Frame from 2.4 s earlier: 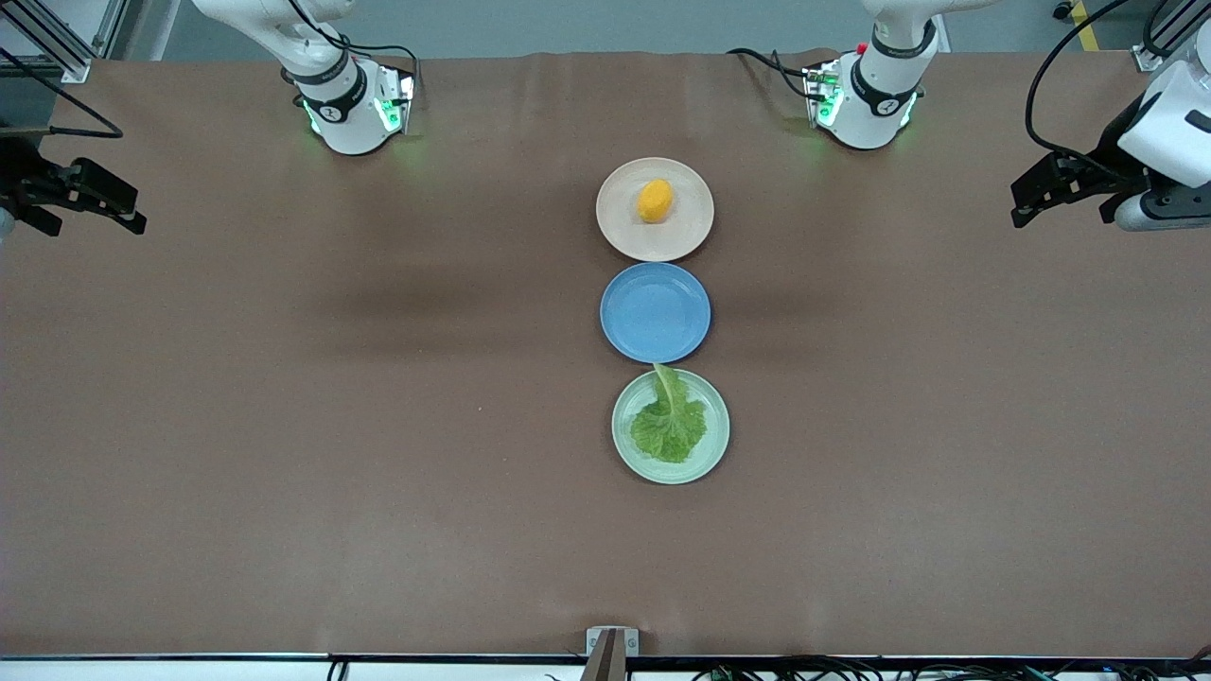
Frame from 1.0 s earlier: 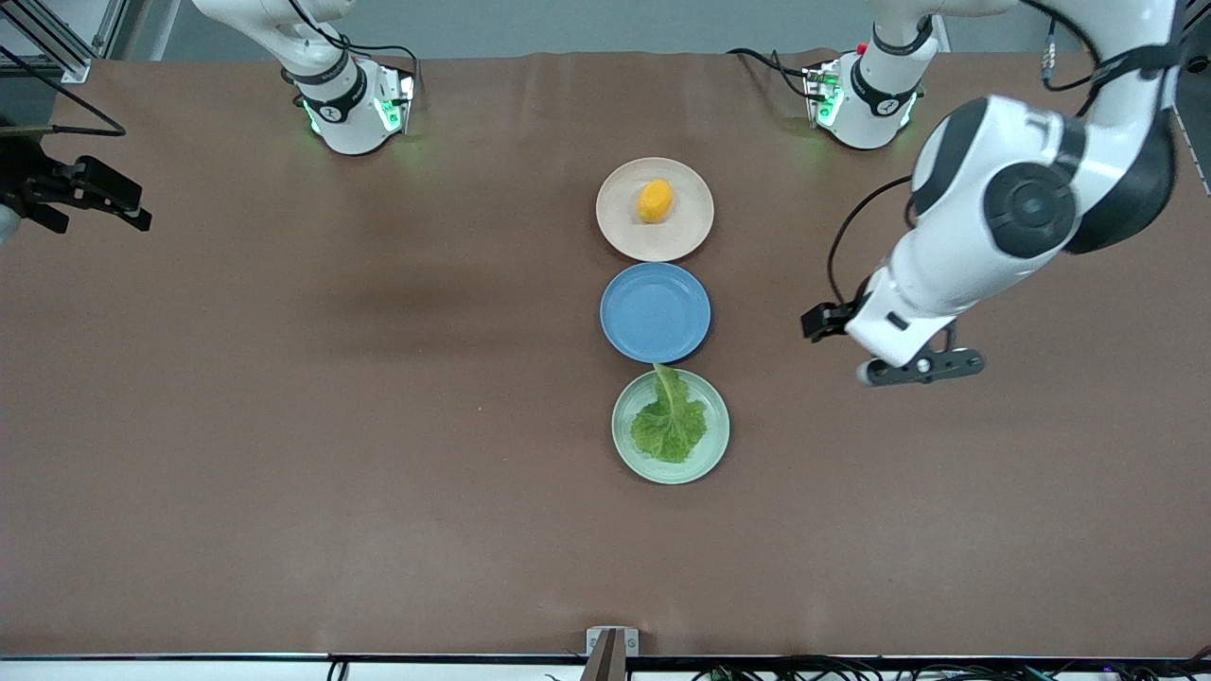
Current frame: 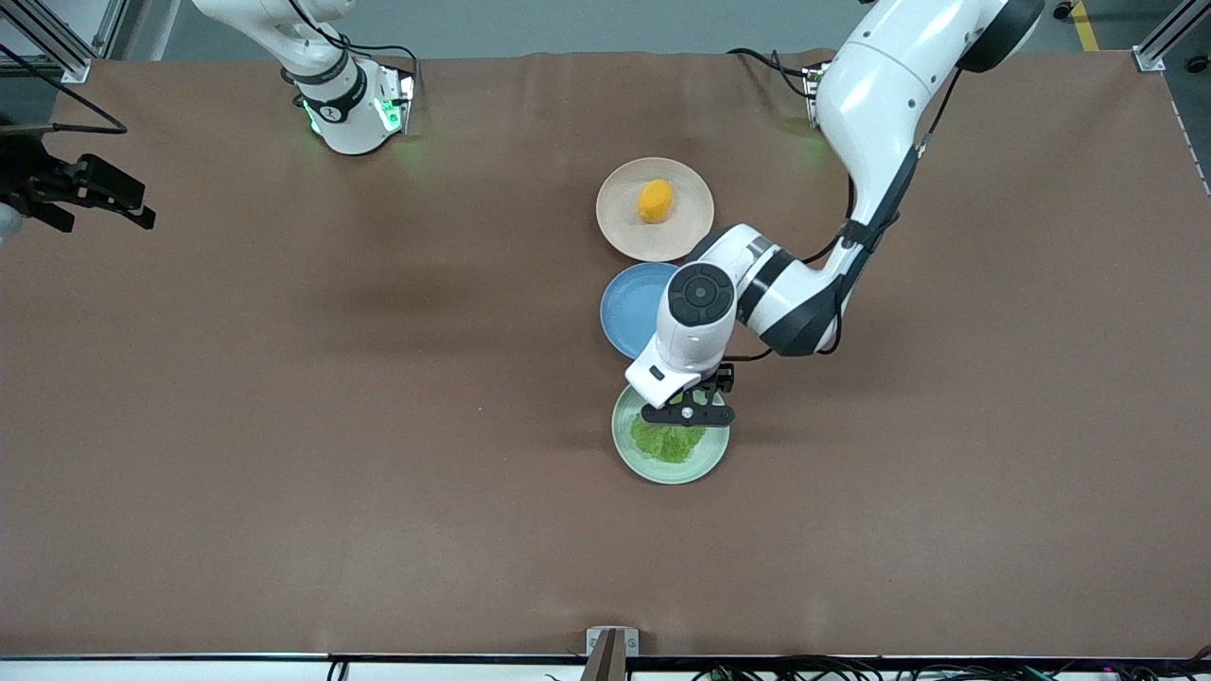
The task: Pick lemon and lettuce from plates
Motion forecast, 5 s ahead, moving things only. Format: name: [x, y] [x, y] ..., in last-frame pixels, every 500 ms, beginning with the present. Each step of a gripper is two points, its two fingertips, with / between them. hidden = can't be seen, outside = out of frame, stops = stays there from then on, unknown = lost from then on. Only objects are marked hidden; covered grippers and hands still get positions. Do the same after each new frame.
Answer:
green lettuce leaf: [668, 420] [668, 420] [668, 420] [664, 424] [743, 433] [853, 444] [907, 447] stops
robot's left gripper: [654, 392]/[703, 393] [654, 408]/[694, 410] [655, 409]/[689, 411] [665, 414]/[672, 415] [718, 423]/[723, 423] [870, 435]/[876, 434] [915, 443]/[927, 440] [923, 468]/[972, 453] [994, 445]/[1064, 430] [1073, 352]/[1155, 342] [1068, 274]/[1157, 269]
robot's right gripper: [74, 225]/[150, 222] [72, 225]/[148, 222] [71, 233]/[146, 232] [76, 254]/[149, 254] [173, 245]/[242, 253] [332, 195]/[399, 210] [493, 154]/[553, 170] [589, 151]/[640, 167] [629, 165]/[673, 180] [632, 178]/[675, 192] [632, 188]/[673, 205]

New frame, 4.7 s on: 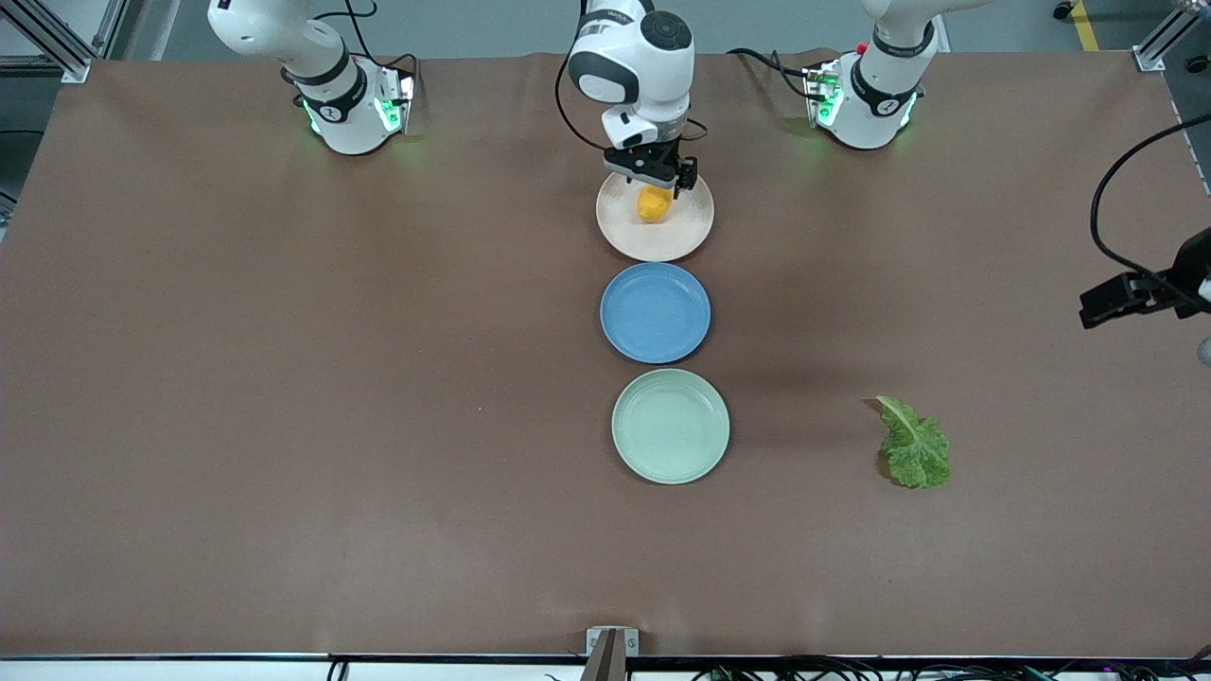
yellow lemon: [655, 200] [653, 203] [654, 208] [640, 237] [568, 295] [448, 357] [357, 392] [332, 406] [332, 413] stops
robot's left gripper: [1088, 322]/[1174, 312] [1046, 252]/[1131, 250] [1020, 209]/[1103, 208] [1017, 204]/[1098, 202] [1016, 207]/[1097, 206] [1016, 212]/[1097, 211] [1016, 212]/[1098, 211] [1014, 211]/[1097, 210] [1018, 209]/[1101, 207] [1023, 205]/[1106, 203] [1027, 198]/[1112, 196]
robot's right gripper: [632, 180]/[674, 195] [635, 194]/[675, 211] [643, 203]/[671, 216] [639, 229]/[666, 241] [557, 298]/[589, 306] [431, 365]/[465, 368] [325, 396]/[358, 394] [317, 411]/[348, 408] [317, 421]/[349, 419] [309, 433]/[355, 429] [281, 434]/[332, 428]

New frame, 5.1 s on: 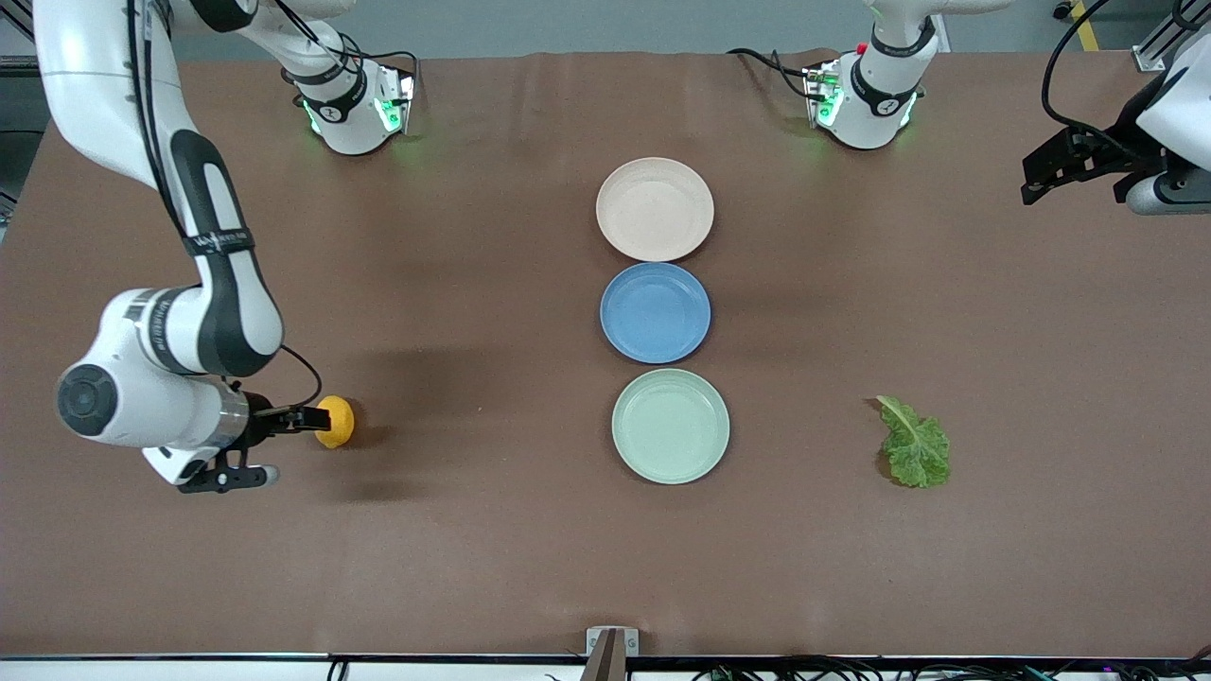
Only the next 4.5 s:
robot's right gripper: [272, 431]/[324, 425] [202, 386]/[262, 382] [150, 346]/[214, 346] [123, 335]/[192, 334] [81, 336]/[153, 335] [74, 330]/[149, 329] [99, 316]/[173, 312] [73, 291]/[149, 289] [77, 273]/[151, 270] [81, 260]/[157, 256]

